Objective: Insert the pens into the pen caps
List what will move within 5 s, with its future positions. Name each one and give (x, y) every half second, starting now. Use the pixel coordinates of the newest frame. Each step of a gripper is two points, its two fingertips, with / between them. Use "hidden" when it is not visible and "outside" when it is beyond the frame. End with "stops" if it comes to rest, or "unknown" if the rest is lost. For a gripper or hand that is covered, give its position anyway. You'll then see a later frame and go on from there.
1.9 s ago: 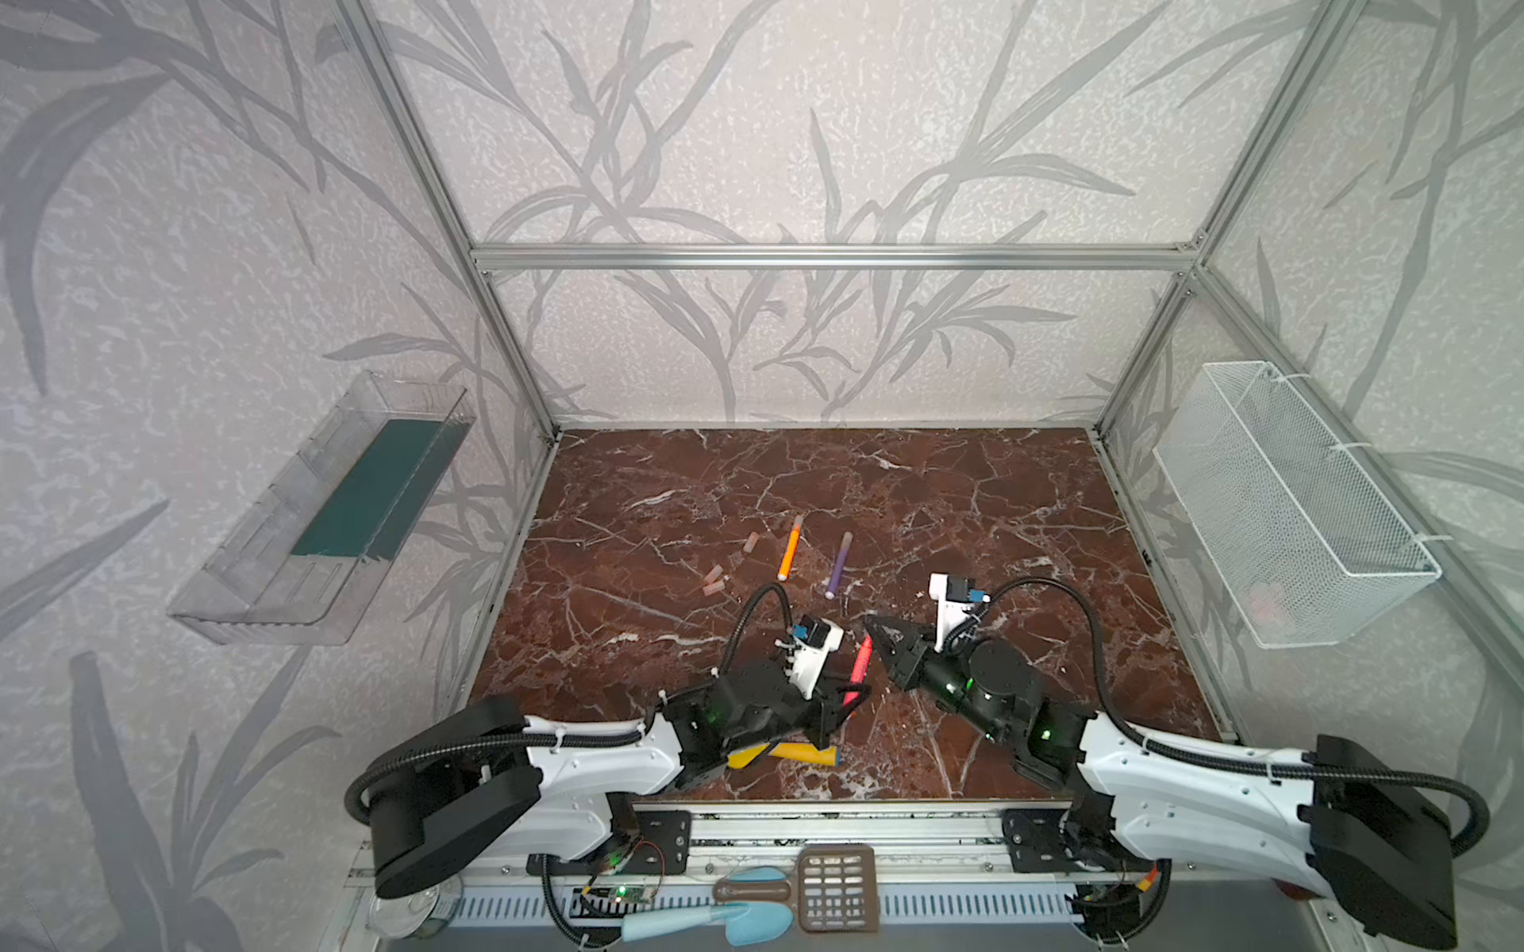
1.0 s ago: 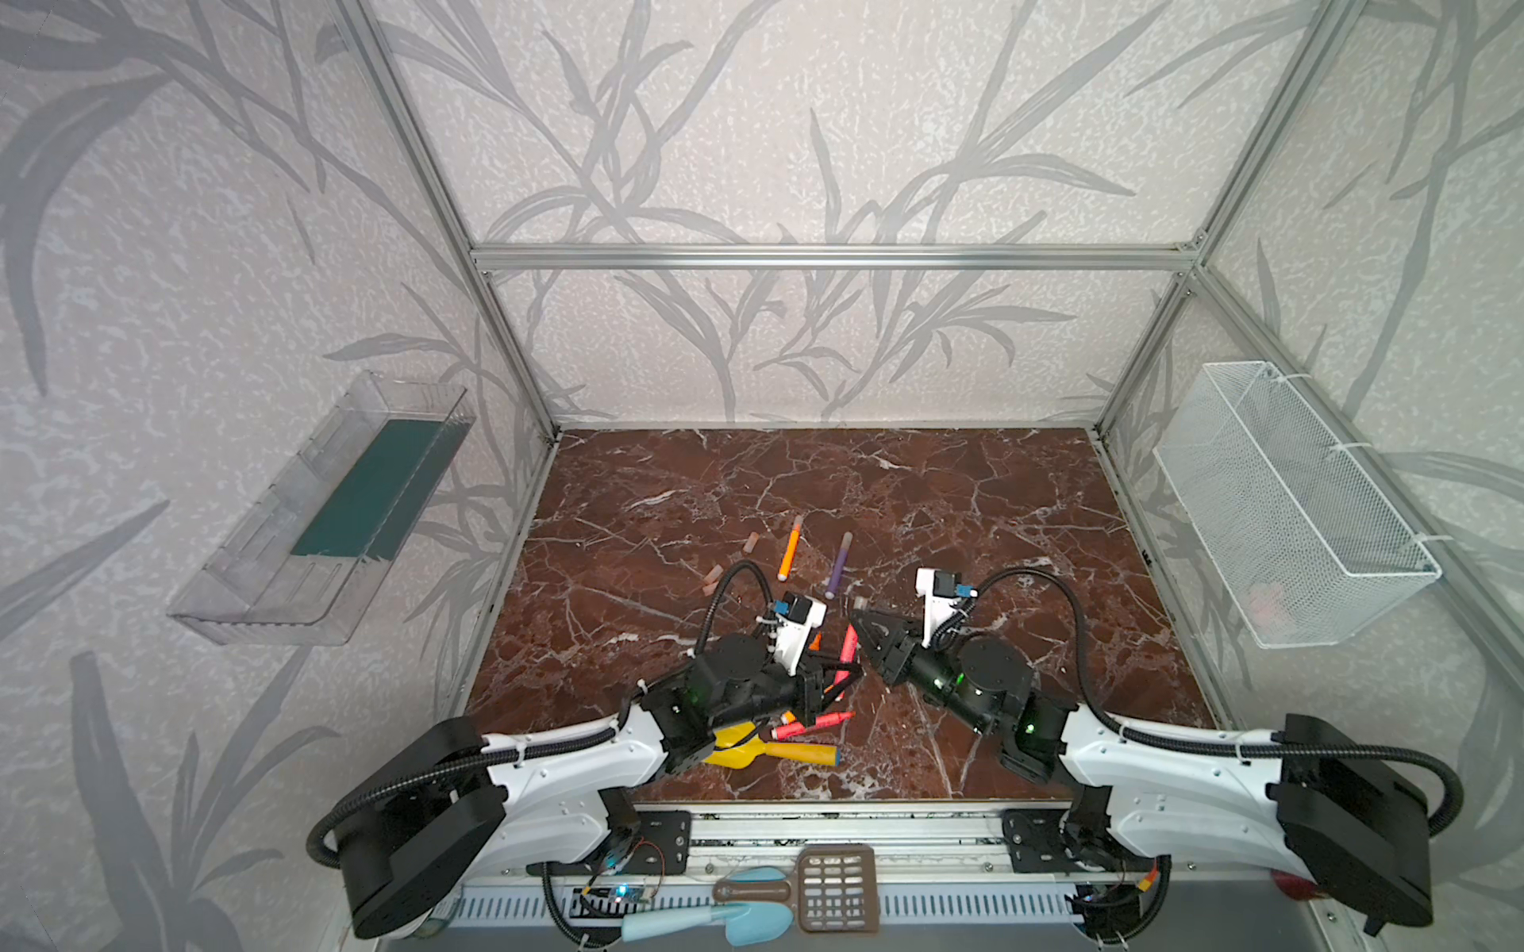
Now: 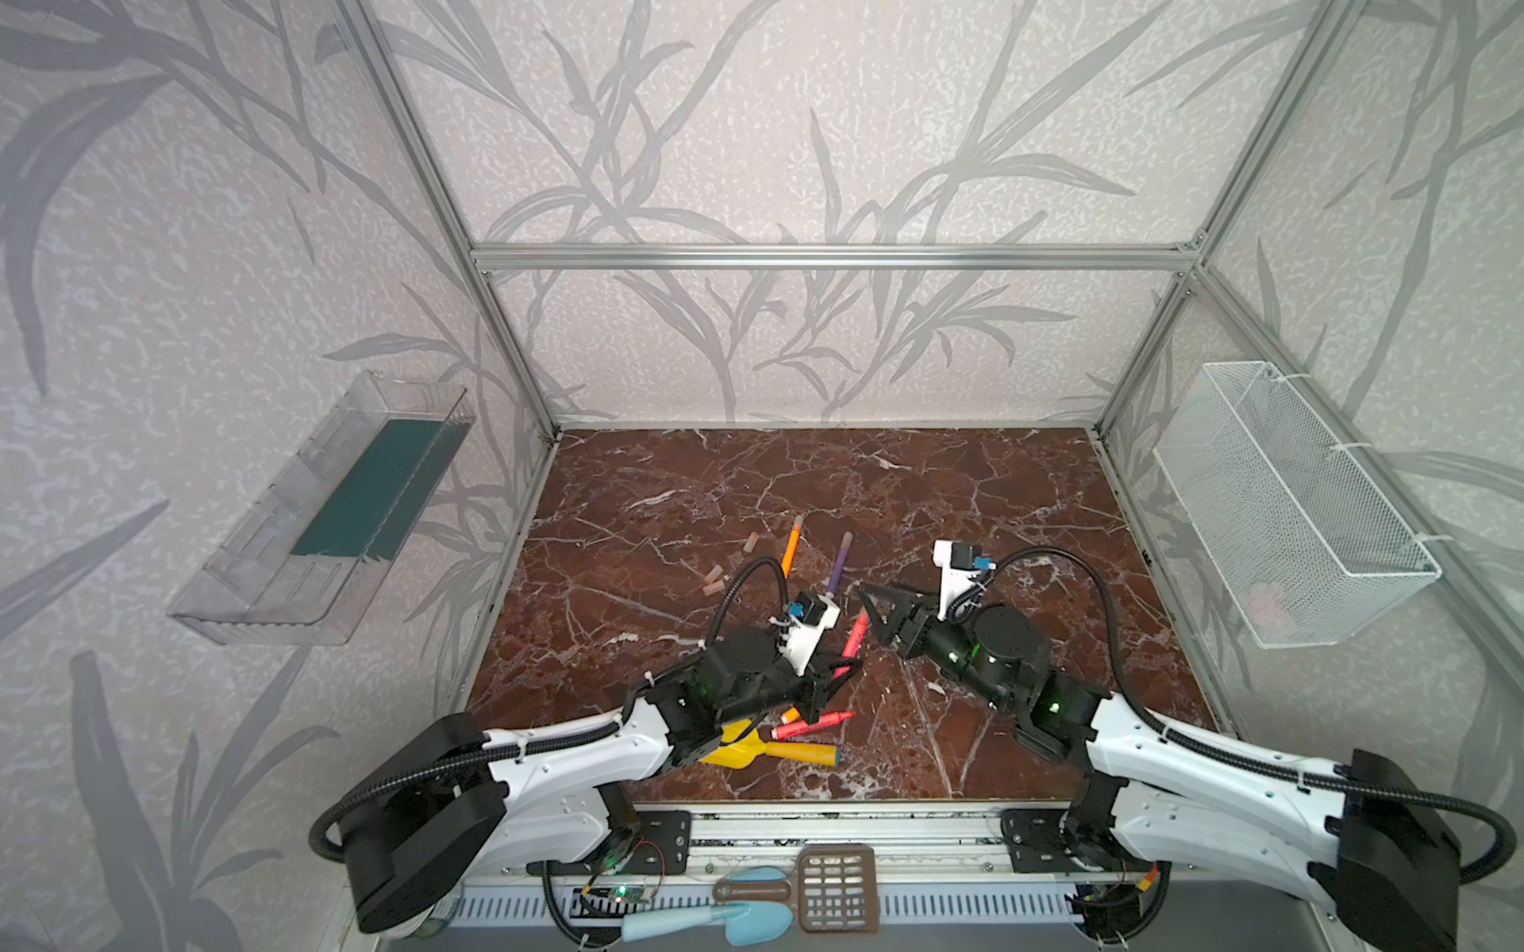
pink pen: (850, 647) (850, 647) (850, 647) (841, 644) (829, 640) (821, 639) (814, 643) (808, 629) (787, 576) (779, 548) (791, 557)
translucent pen cap: (862, 616) (863, 616) (864, 616) (856, 617) (845, 619) (845, 616) hidden hidden hidden (780, 516) (795, 526)
robot's left gripper: (858, 659)/(862, 664) (861, 661)/(865, 666) (856, 653)/(860, 658) (843, 639)/(847, 645) (828, 639)/(833, 645) (822, 638)/(826, 643) (811, 636)/(815, 641) (816, 652)/(820, 657) (779, 544)/(785, 547) (783, 576)/(789, 577) (795, 579)/(801, 580)
robot's right gripper: (861, 587)/(886, 584) (856, 591)/(862, 590) (855, 589)/(859, 588) (855, 590)/(859, 590) (842, 594)/(846, 594) (835, 591)/(839, 590) (827, 593)/(832, 594) (831, 606)/(836, 605) (841, 653)/(873, 645) (961, 587)/(1009, 598) (1023, 589)/(1081, 616)

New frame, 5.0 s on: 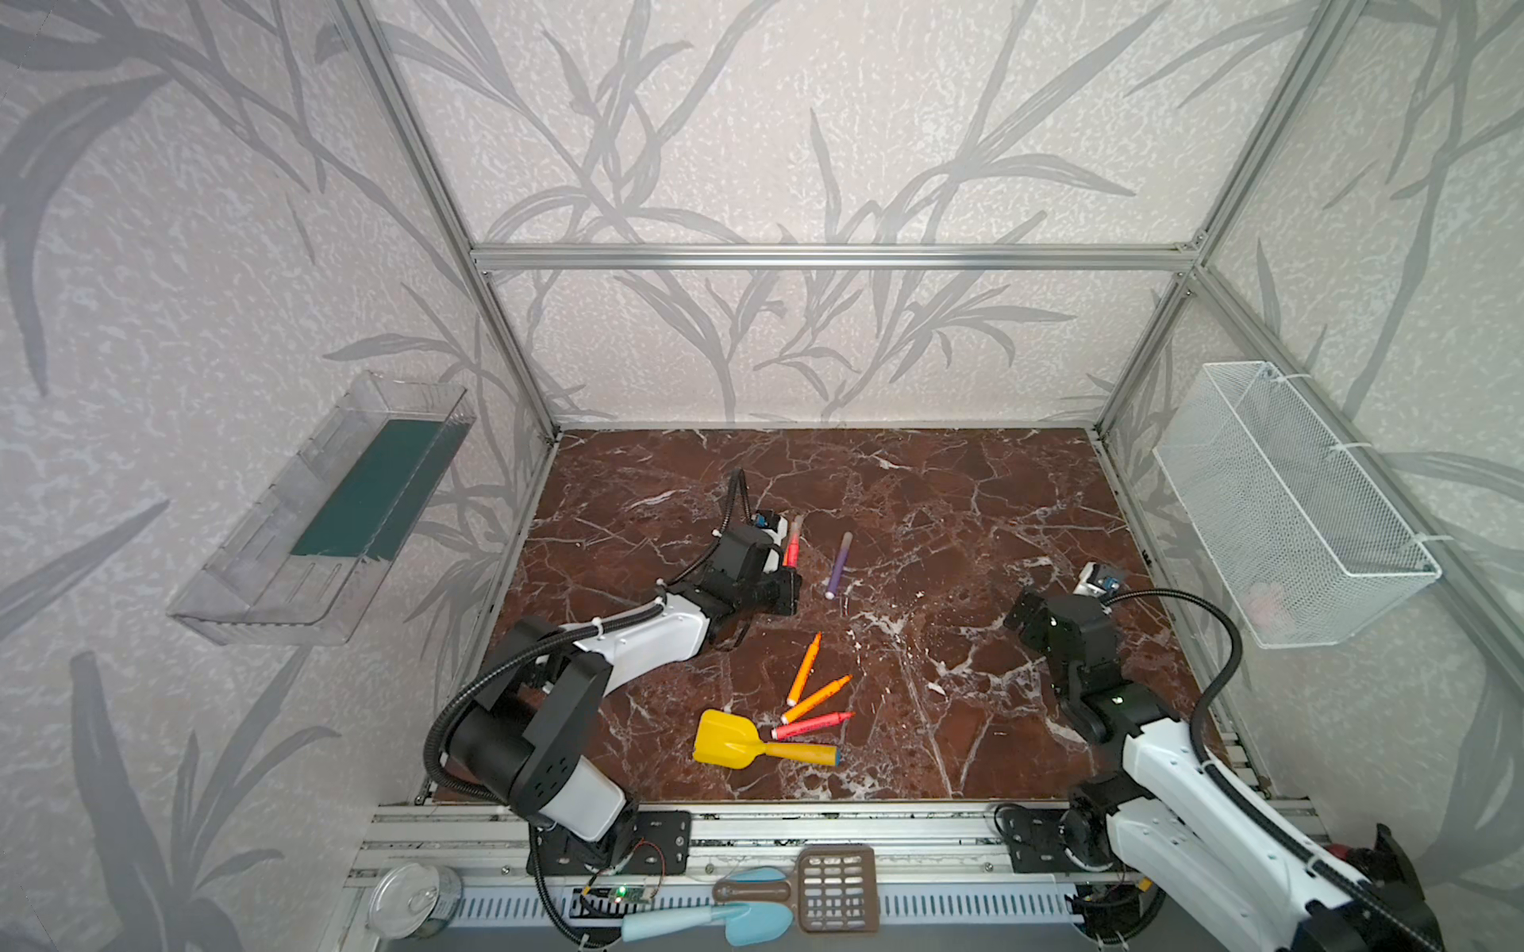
pink pen: (791, 557) (803, 558) (819, 563) (826, 576) stops
translucent pen cap: (795, 526) (808, 531) (826, 537) (836, 550) stops
robot's left gripper: (795, 579)/(801, 580) (808, 579)/(814, 580) (817, 578)/(823, 579) (799, 560)/(831, 563) (737, 518)/(789, 511) (721, 535)/(775, 526) (694, 579)/(749, 573) (732, 619)/(768, 619) (783, 656)/(809, 664) (785, 657)/(810, 666) (773, 667)/(799, 677)

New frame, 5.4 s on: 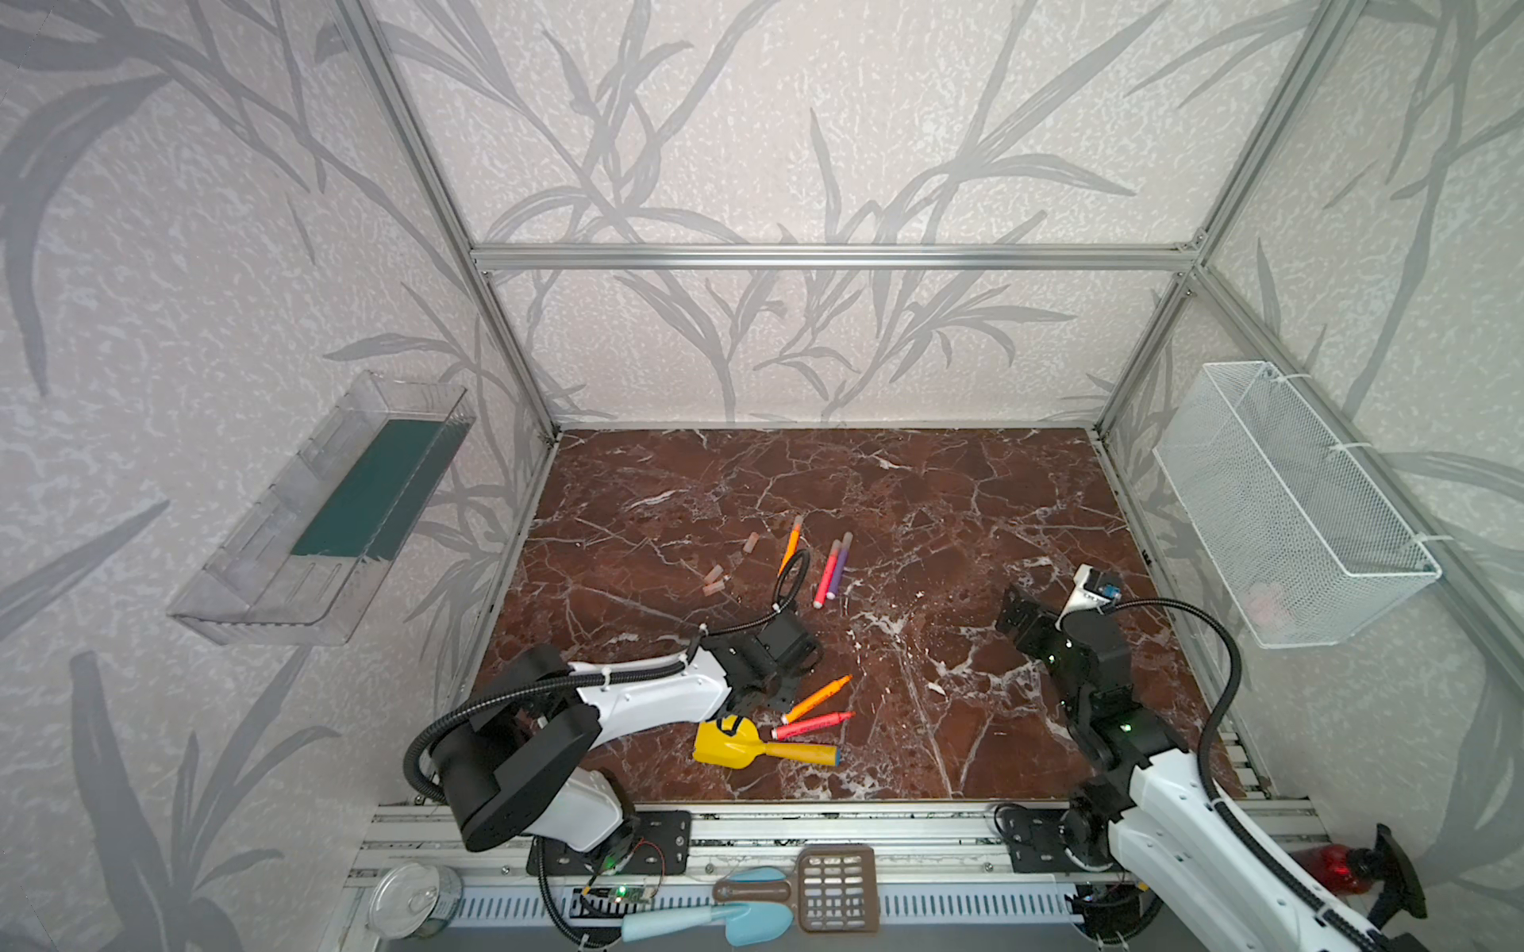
orange pen: hidden hidden (822, 616) (843, 619) (840, 625) (837, 632) (838, 635) (831, 638) (736, 581) (651, 566) (633, 567)
robot's left gripper: (769, 674)/(786, 679) (781, 659)/(787, 661) (817, 633)/(822, 636) (838, 640)/(843, 643) (840, 648)/(845, 651) (838, 649)/(843, 652) (827, 640)/(850, 655) (839, 647)/(846, 652) (749, 604)/(755, 604) (649, 589)/(656, 586) (649, 588)/(656, 585)
robot's right gripper: (1010, 586)/(1064, 607) (1003, 588)/(1052, 606) (903, 631)/(941, 620) (853, 627)/(883, 619) (831, 603)/(854, 599) (837, 594)/(841, 594) (837, 598)/(841, 598) (833, 599)/(837, 599) (830, 602)/(855, 603) (802, 555)/(837, 554) (722, 526)/(758, 519)

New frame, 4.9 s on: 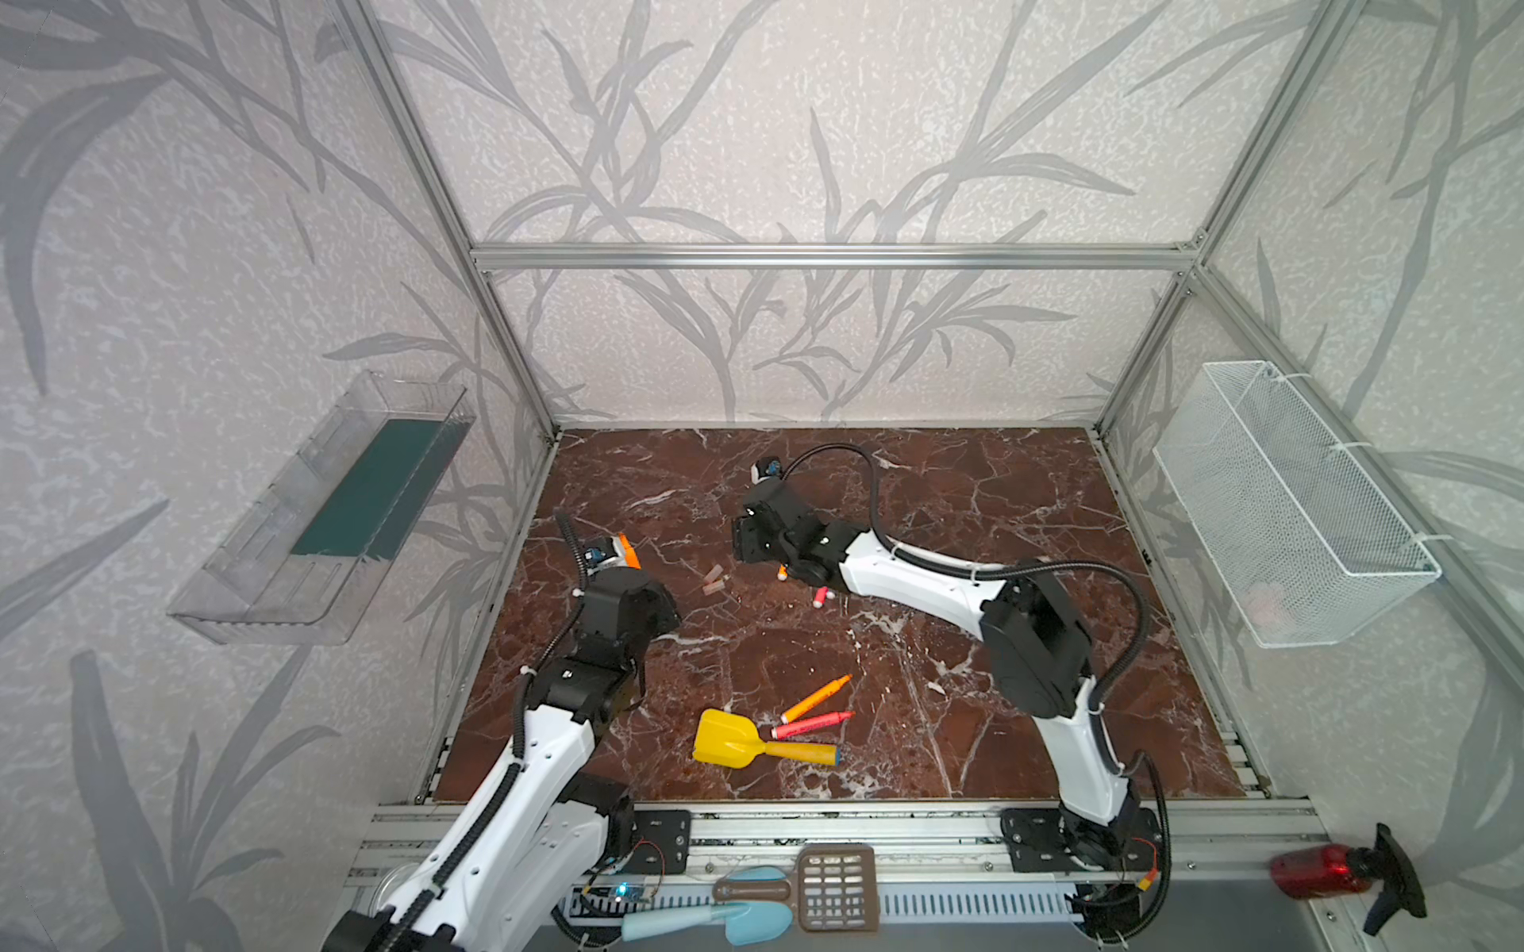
orange pen: (633, 566) (632, 568) (631, 569) (632, 569) (634, 571) (640, 572) (672, 576) (726, 578) (740, 573) (748, 571) (750, 566)
robot's left gripper: (649, 587)/(656, 585) (649, 587)/(656, 584) (650, 591)/(656, 588) (650, 591)/(657, 588) (652, 592)/(659, 589) (655, 592)/(661, 589) (688, 594)/(695, 592) (742, 601)/(747, 601) (760, 597)/(766, 597) stops
robot's right gripper: (732, 527)/(769, 521) (718, 544)/(750, 536) (727, 545)/(755, 539) (734, 548)/(759, 544) (741, 543)/(757, 541) (743, 543)/(749, 543) (763, 570)/(769, 568) (867, 630)/(874, 627) (882, 660)/(889, 657) (880, 677)/(902, 667) (898, 673)/(921, 665)

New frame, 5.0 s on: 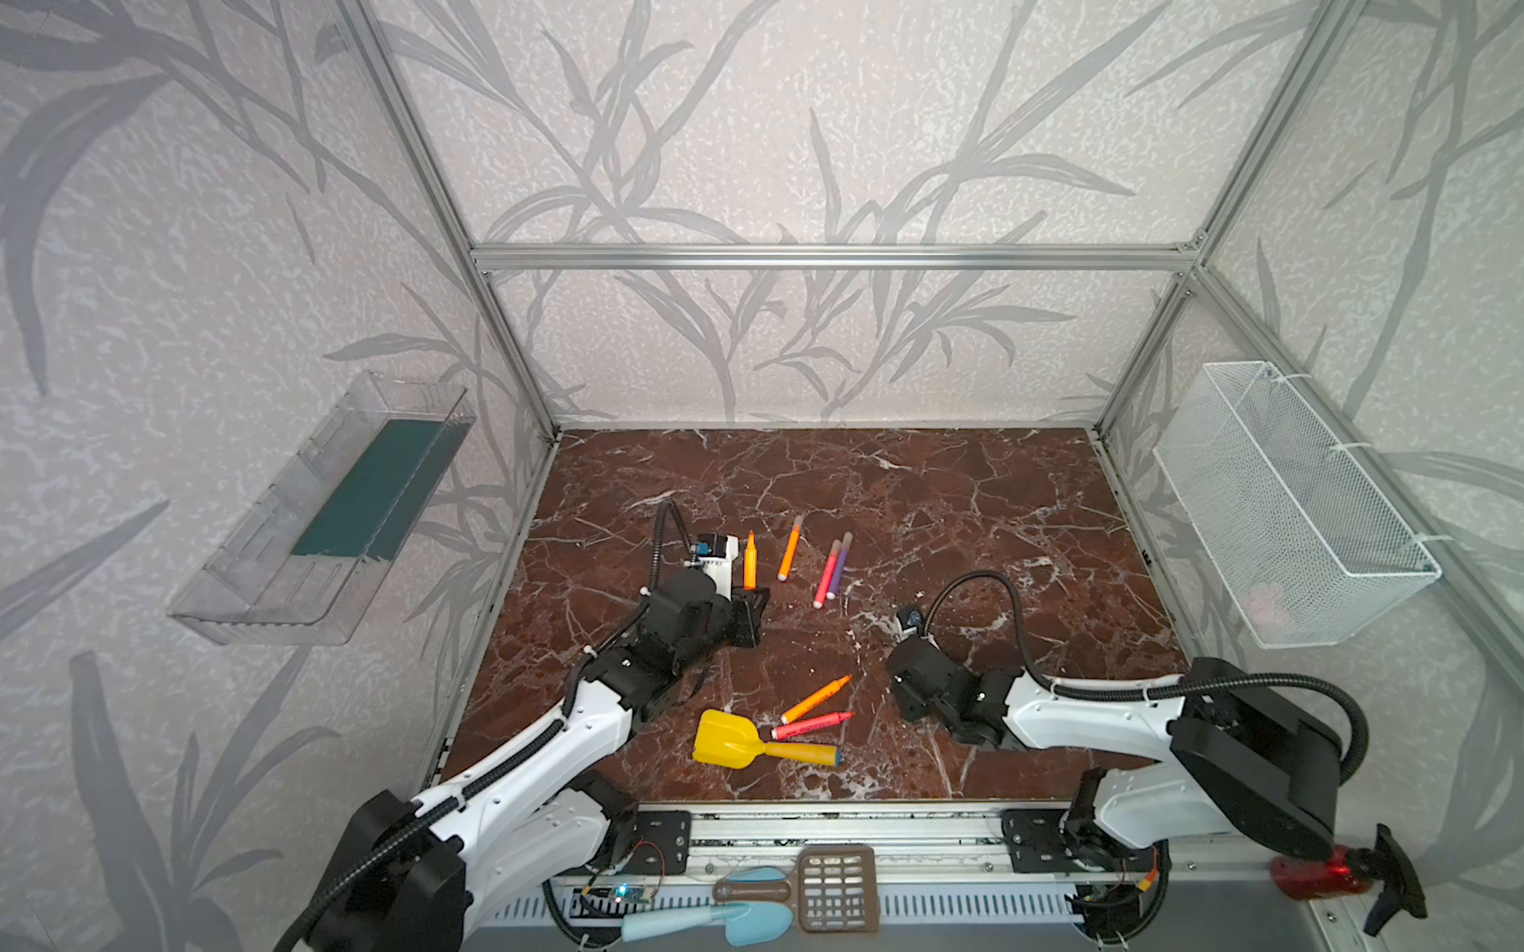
orange pen: (750, 566) (750, 566) (753, 566) (753, 566) (750, 566) (750, 566) (743, 572) (739, 574) (742, 577) (767, 593) (818, 625)
robot's left gripper: (763, 591)/(769, 592) (764, 589)/(770, 590) (764, 590)/(770, 591) (764, 588)/(770, 589) (763, 588)/(769, 589) (764, 588)/(770, 588) (759, 592)/(765, 593) (755, 593)/(761, 594) (757, 598)/(762, 599) (764, 607)/(770, 608) (814, 627)/(818, 630)
robot's right gripper: (898, 673)/(921, 665) (895, 637)/(915, 634) (883, 626)/(905, 623) (873, 631)/(904, 626) (869, 644)/(896, 638) (893, 645)/(935, 640) (905, 670)/(947, 676) (893, 680)/(926, 684) (888, 673)/(911, 675) (899, 672)/(906, 672) (933, 621)/(938, 623)

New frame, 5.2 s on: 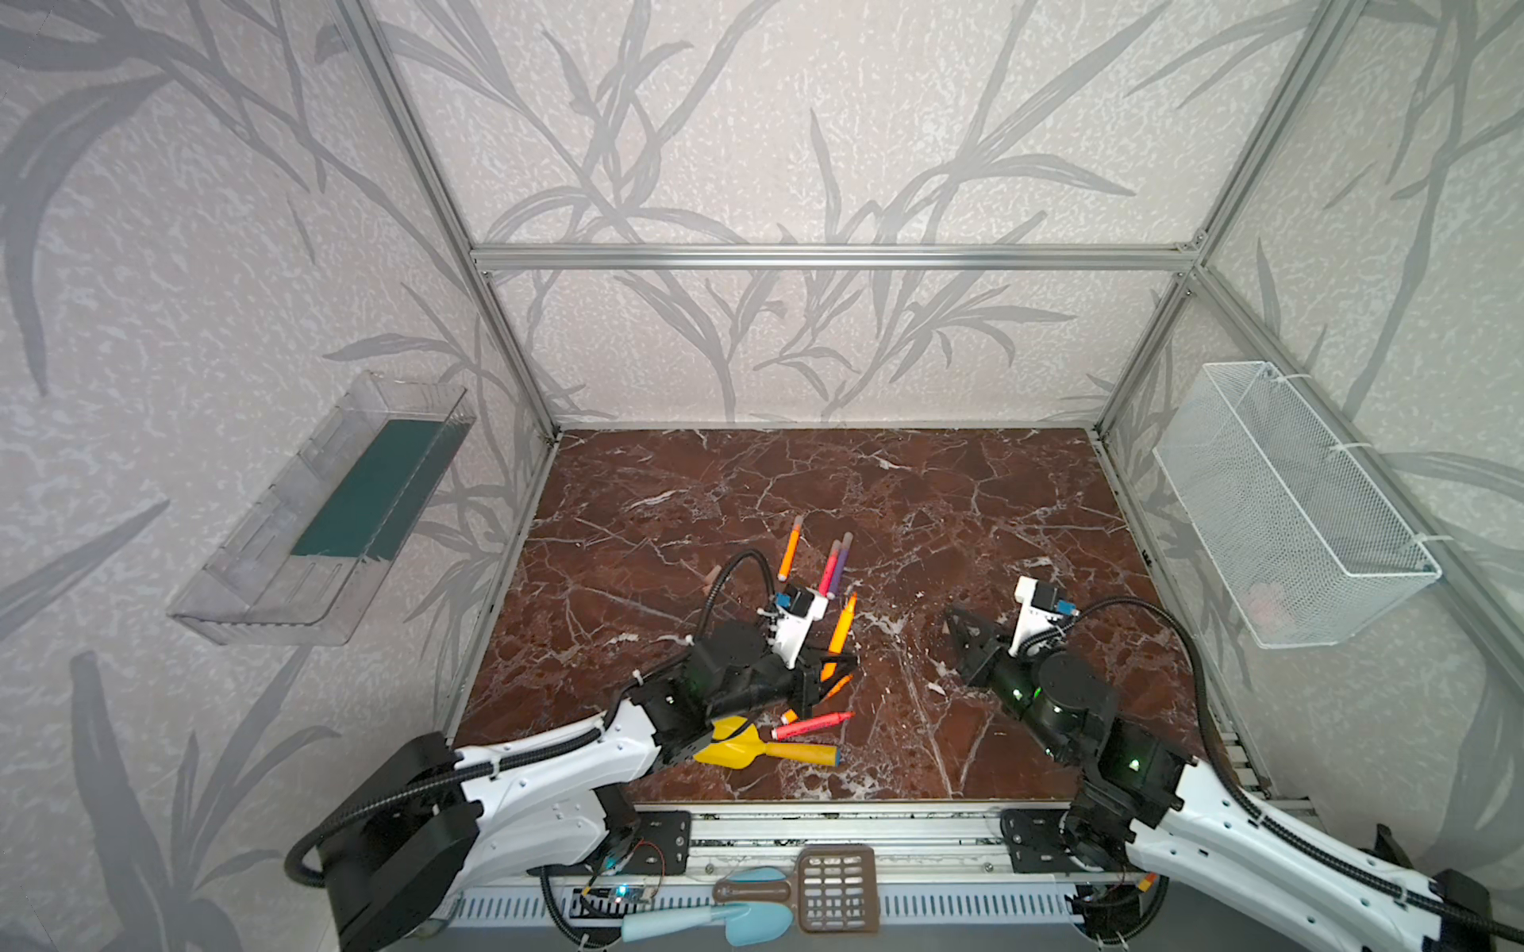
orange pen: (838, 638) (898, 669) (909, 666) (912, 660) (911, 658) (910, 656) (911, 654) (908, 660) (903, 666) (891, 657) (883, 650)
translucent pen cap: (948, 624) (958, 585) (946, 582) (932, 585) (927, 592) (925, 600) (925, 608) (924, 619) (922, 631) (910, 626) (905, 612)
robot's left gripper: (852, 657)/(856, 661) (914, 695)/(919, 700) (919, 684)/(924, 690) (919, 682)/(924, 687) (921, 677)/(926, 682) (919, 674)/(924, 679) (917, 675)/(923, 680) (919, 677)/(924, 683) (908, 679)/(913, 684) (894, 667)/(900, 673) (890, 661)/(896, 666)
robot's right gripper: (947, 608)/(952, 609) (959, 563)/(962, 565) (950, 565)/(952, 566) (927, 570)/(928, 571) (922, 577)/(923, 578) (928, 580)/(929, 580) (925, 594)/(926, 594) (930, 602)/(932, 602) (916, 616)/(920, 616) (907, 619)/(911, 619) (885, 622)/(900, 623)

